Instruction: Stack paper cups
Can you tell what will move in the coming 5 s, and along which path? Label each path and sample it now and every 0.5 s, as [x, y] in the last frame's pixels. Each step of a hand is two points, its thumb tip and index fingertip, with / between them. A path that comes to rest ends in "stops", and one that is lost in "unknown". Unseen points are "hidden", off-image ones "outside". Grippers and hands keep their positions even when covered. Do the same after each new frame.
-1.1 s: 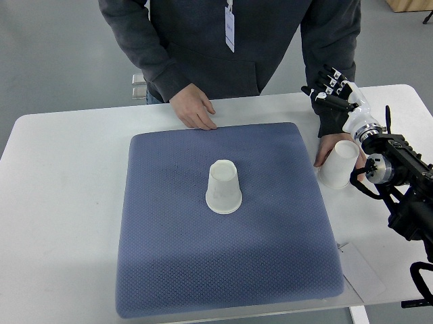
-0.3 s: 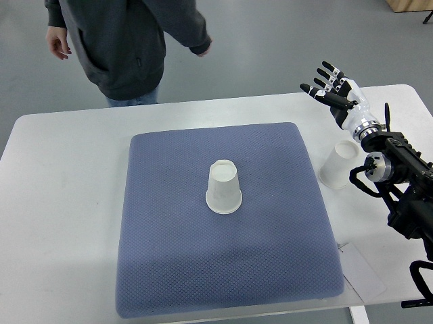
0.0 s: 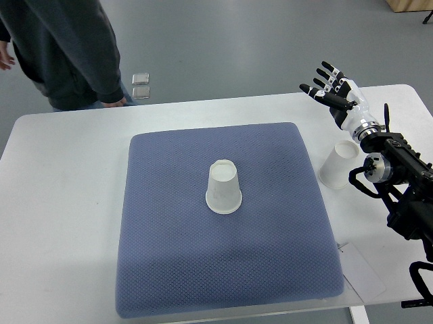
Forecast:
white paper cup: [338, 165] [338, 165] [338, 165] [338, 165] [338, 165] [338, 162] [338, 154] [318, 109] [264, 86] [217, 123] [220, 148]
five-fingered robot hand: [300, 86]/[323, 62] [299, 84]/[320, 55] [298, 83]/[317, 49] [322, 128]/[304, 81] [347, 163]/[309, 128] [350, 165]/[317, 139] [345, 154]/[327, 140] [327, 107]/[313, 96] [276, 81]/[259, 71] [228, 118]/[209, 112] [229, 144]/[210, 140]

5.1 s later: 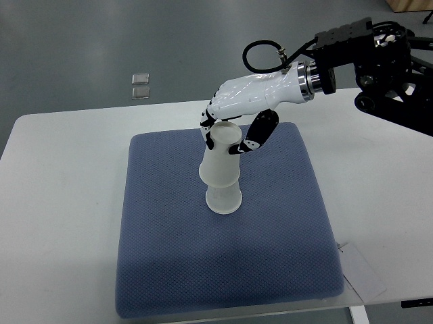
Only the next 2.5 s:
white paper cup: [221, 155] [222, 170] [223, 184] stops
five-fingered robot hand: [229, 151]/[210, 148] [234, 159]/[196, 142] [253, 137]/[205, 97] [292, 95]/[282, 46] [314, 85]/[333, 52] [309, 90]/[333, 65]

